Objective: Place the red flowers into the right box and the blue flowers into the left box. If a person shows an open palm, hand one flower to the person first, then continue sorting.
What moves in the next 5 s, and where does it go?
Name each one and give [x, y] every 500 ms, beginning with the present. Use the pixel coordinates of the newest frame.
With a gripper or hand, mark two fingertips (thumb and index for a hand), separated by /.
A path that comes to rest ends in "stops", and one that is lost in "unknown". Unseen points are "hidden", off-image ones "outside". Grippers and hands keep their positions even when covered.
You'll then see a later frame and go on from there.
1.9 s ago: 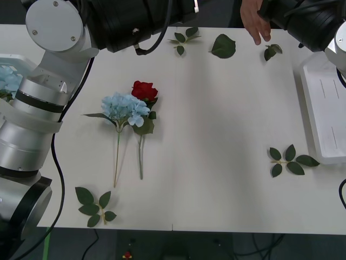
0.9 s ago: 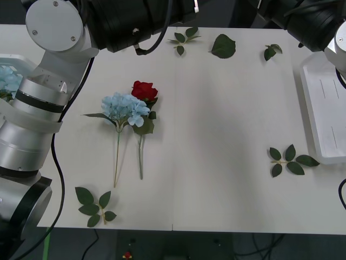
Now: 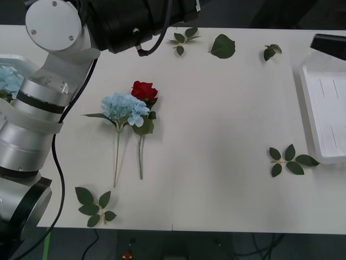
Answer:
blue hydrangea flower: [122, 123] [122, 123] [122, 123] [122, 123] [122, 123] [122, 123] [122, 123] [122, 123] [122, 123] [119, 120] [112, 111]
left gripper: outside outside [145, 42]/[131, 30] [139, 77]/[122, 68] [133, 99]/[116, 91] [128, 116]/[110, 112] [123, 131]/[106, 129] [124, 135]/[109, 133] [124, 139]/[111, 138] [121, 138]/[110, 137] [113, 129]/[105, 128]
right gripper: [312, 41]/[335, 19] [323, 71]/[338, 37] [328, 90]/[338, 49] [324, 93]/[334, 52] stops

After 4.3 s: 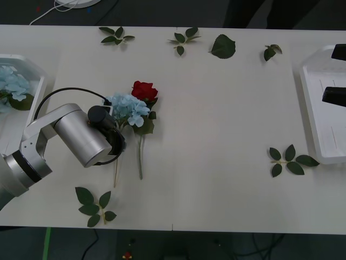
blue hydrangea flower: [122, 123] [115, 115] [108, 106] [101, 97] [78, 55] [60, 30] [55, 25] [53, 23] [52, 22] hidden hidden
left gripper: [124, 141]/[112, 140] [116, 133]/[107, 132] [108, 124]/[101, 123] [101, 115]/[96, 114] [79, 82]/[75, 80] [63, 57]/[59, 56] [59, 52]/[55, 51] [58, 51]/[54, 50] [57, 50]/[52, 49] outside outside
hand on the left: outside outside outside [184, 23]/[188, 56] [173, 9]/[176, 45] [170, 3]/[172, 40] [168, 2]/[169, 38] [165, 1]/[166, 37] [163, 0]/[163, 36] outside outside
hand on the right: outside outside outside [314, 0]/[312, 4] [313, 1]/[312, 6] [313, 1]/[311, 7] [312, 1]/[311, 7] [312, 2]/[310, 8] [312, 2]/[309, 8] [310, 2]/[308, 8] [309, 2]/[307, 9]

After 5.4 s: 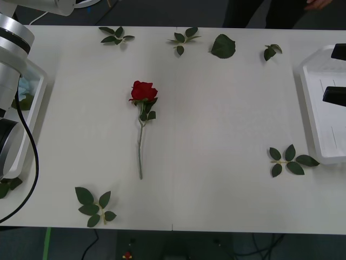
left gripper: outside outside outside outside outside outside [76, 44]/[57, 28] [125, 79]/[104, 71] [144, 106]/[123, 100] [151, 120]/[129, 115] [154, 128]/[133, 124]

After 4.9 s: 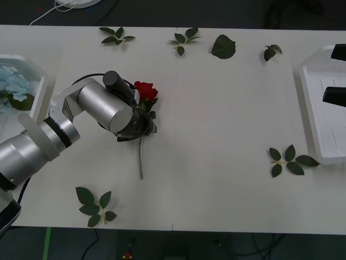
red rose: [143, 116] [143, 116] [137, 114] [142, 80] [147, 46] [168, 19] [252, 21] [278, 23] [284, 24] stops
left gripper: [155, 129]/[133, 125] [148, 125]/[132, 122] [136, 122]/[132, 121] outside outside outside outside outside outside outside outside
right gripper: [324, 94]/[332, 51] [324, 94]/[332, 51] [324, 94]/[332, 51] [324, 94]/[332, 52] [324, 95]/[332, 52] [323, 95]/[331, 53] [321, 97]/[327, 59] [300, 89]/[306, 59] [278, 81]/[283, 59] [261, 75]/[265, 60] [255, 71]/[257, 62]

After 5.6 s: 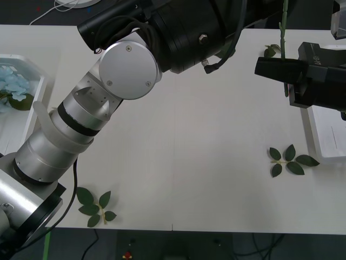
red rose: [283, 24] [288, 24] [344, 34] hidden hidden hidden hidden hidden [344, 81] [344, 81] hidden
left gripper: outside outside [295, 2]/[281, 0] [295, 2]/[281, 0] [295, 2]/[281, 0] [284, 4]/[270, 2] [229, 18]/[215, 12] [174, 32]/[160, 22] [126, 62]/[112, 44] [98, 96]/[87, 65] [90, 100]/[83, 62]
right gripper: [256, 68]/[257, 64] [260, 67]/[262, 63] [319, 85]/[321, 81] outside outside outside outside outside outside [316, 112]/[321, 75] [300, 136]/[298, 87]

